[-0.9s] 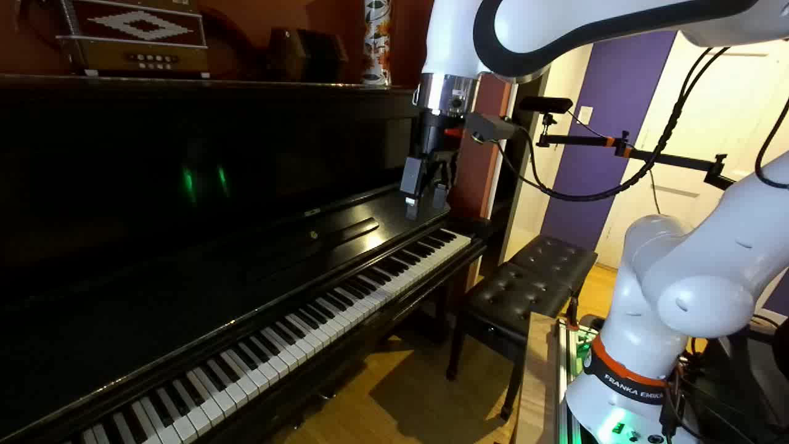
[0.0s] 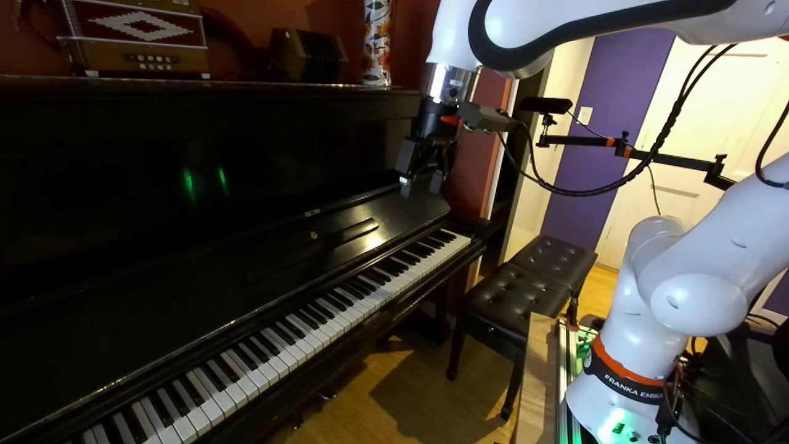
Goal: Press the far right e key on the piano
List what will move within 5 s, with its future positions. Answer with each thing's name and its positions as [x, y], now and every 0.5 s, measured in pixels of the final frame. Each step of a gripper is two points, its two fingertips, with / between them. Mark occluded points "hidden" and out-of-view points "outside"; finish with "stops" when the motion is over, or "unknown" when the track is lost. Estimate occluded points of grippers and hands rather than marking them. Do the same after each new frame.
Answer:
gripper: [434, 192]/[407, 197] [437, 166]/[408, 163] [451, 165]/[422, 158] [454, 182]/[427, 176] [459, 210]/[433, 204] [460, 219]/[436, 211] [457, 218]/[434, 211] [444, 226]/[434, 222] [444, 232]/[444, 232] [446, 233]/[445, 233] [450, 238]/[449, 238]

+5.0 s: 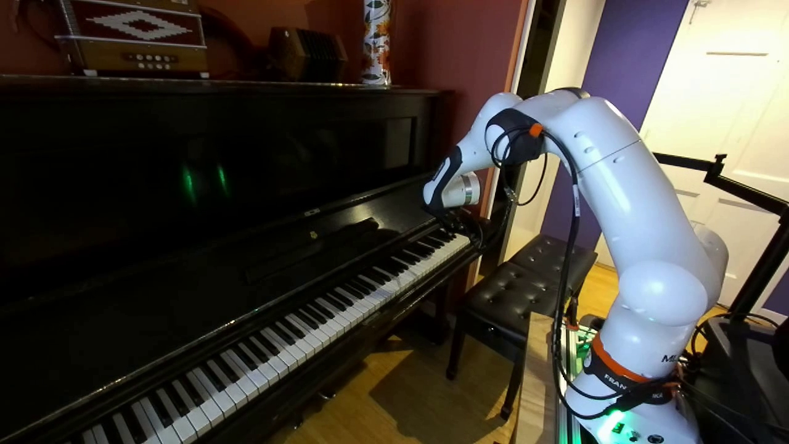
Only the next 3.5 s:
gripper: [450, 238]/[449, 238] [451, 244]/[451, 244] [451, 246]/[451, 246] [451, 247]/[450, 246] [451, 246]/[450, 246] [457, 241]/[456, 241] [467, 243]/[456, 239] [490, 230]/[465, 231]

